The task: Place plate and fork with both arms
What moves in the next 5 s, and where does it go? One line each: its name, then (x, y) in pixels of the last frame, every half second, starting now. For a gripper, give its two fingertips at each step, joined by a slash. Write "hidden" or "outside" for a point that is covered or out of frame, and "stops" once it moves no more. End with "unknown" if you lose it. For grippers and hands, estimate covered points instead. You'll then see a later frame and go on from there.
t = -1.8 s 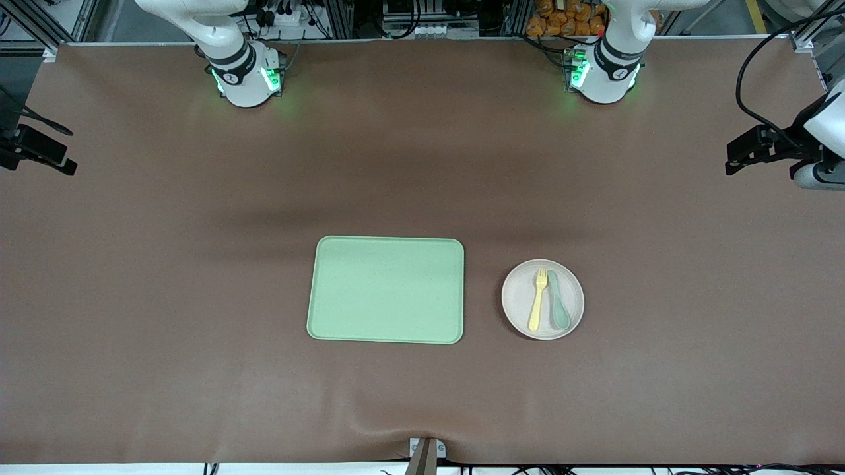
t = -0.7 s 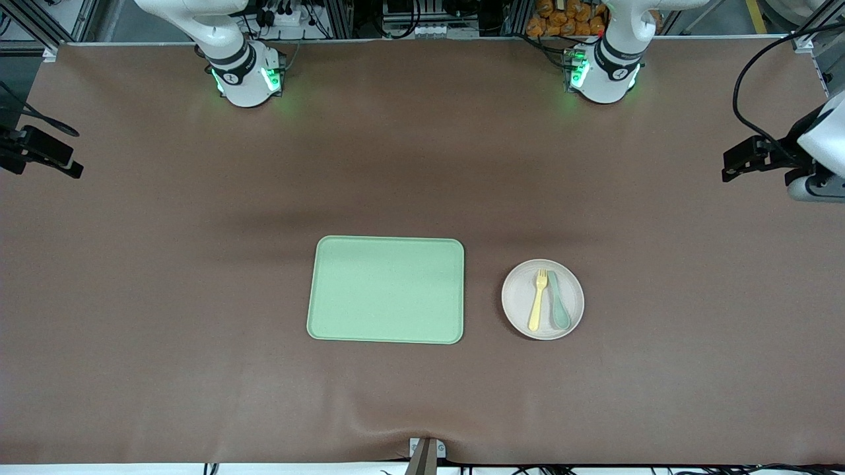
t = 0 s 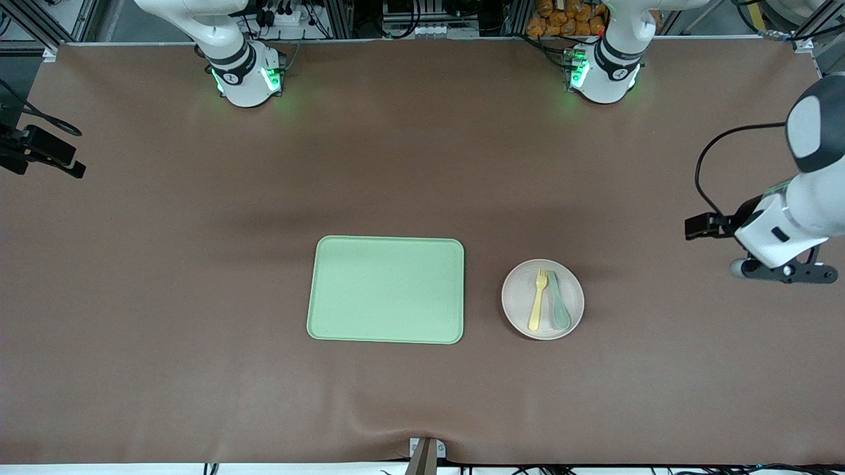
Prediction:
round beige plate: (543, 300) (543, 300) (543, 300) (543, 300) (543, 300) (543, 300) (542, 301) (541, 302) (541, 305) (530, 305) (514, 301)
yellow fork: (537, 300) (537, 300) (537, 300) (537, 300) (537, 300) (537, 300) (537, 301) (537, 302) (536, 305) (524, 305) (509, 301)
green spoon: (558, 300) (558, 300) (558, 300) (558, 300) (558, 300) (558, 300) (558, 301) (557, 302) (557, 304) (546, 304) (531, 300)
robot's left gripper: (689, 235)/(738, 239) (651, 272)/(695, 276) (609, 294)/(645, 296) (587, 300)/(620, 301) (571, 303)/(595, 303) (570, 304)/(584, 304) (572, 303)/(581, 303) (575, 304)/(578, 304) (576, 306)/(577, 306) (567, 305)/(568, 306) (551, 302)/(553, 302)

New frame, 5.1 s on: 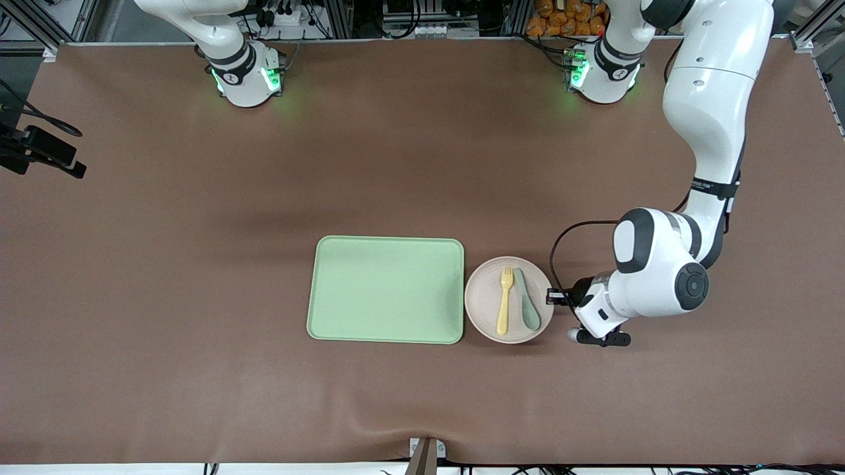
round beige plate: (510, 300) (462, 292) (427, 290) (408, 291) (396, 290) stops
yellow fork: (504, 300) (459, 293) (424, 292) (405, 292) (393, 291) stops
green spoon: (527, 298) (480, 290) (445, 288) (426, 289) (413, 288) stops
robot's left gripper: (547, 301)/(548, 301) (498, 287)/(499, 287) (458, 285)/(459, 285) (440, 287)/(442, 287) (425, 284)/(426, 284) (423, 285)/(426, 284) (412, 292)/(438, 291) (453, 308)/(491, 306) (507, 318)/(547, 318) (593, 328)/(636, 334) (639, 296)/(688, 303)
robot's right gripper: (28, 169)/(82, 173) (28, 169)/(82, 173) (28, 169)/(82, 173) (28, 169)/(82, 173) (29, 170)/(82, 173) (46, 158)/(99, 160) (164, 215)/(211, 209) (272, 265)/(310, 256) (323, 303)/(359, 293) (350, 293)/(384, 282) (354, 295)/(386, 286)

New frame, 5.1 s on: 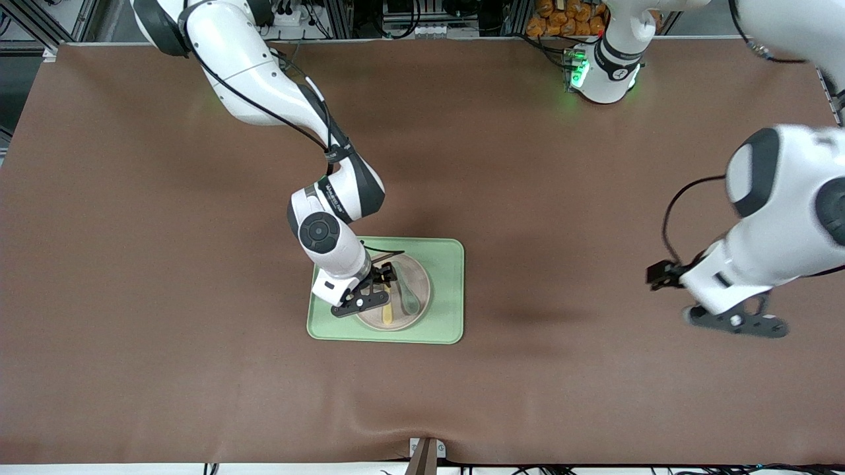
yellow fork: (387, 292) (387, 292) (387, 292) (387, 292) (387, 292) (387, 292) (387, 292) (386, 292) (382, 292) (370, 297) (358, 301)
robot's left gripper: (652, 288)/(703, 296) (714, 223)/(775, 231) (715, 161)/(775, 167) (707, 172)/(766, 178) (715, 179)/(773, 183) (717, 181)/(775, 185) stops
robot's right gripper: (356, 295)/(387, 286) (360, 293)/(388, 285) (368, 288)/(395, 280) (366, 288)/(394, 281) (361, 292)/(389, 285) (364, 289)/(392, 283) (366, 289)/(391, 282) (369, 287)/(393, 280) (379, 285)/(386, 284) (377, 284)/(379, 283) (353, 291)/(356, 291)

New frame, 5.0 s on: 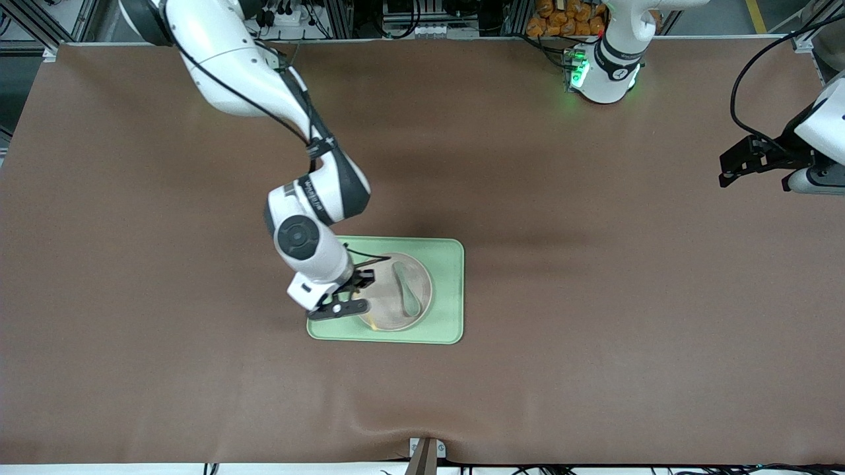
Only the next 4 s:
yellow fork: (358, 301) (325, 301) (330, 297) (335, 296) stops
robot's right gripper: (353, 291)/(356, 291) (319, 288)/(322, 288) (325, 283)/(327, 283) (337, 282)/(340, 283) (323, 283)/(347, 285) (255, 289)/(291, 291) (119, 240)/(159, 240) (56, 164)/(106, 166) (50, 150)/(101, 154)

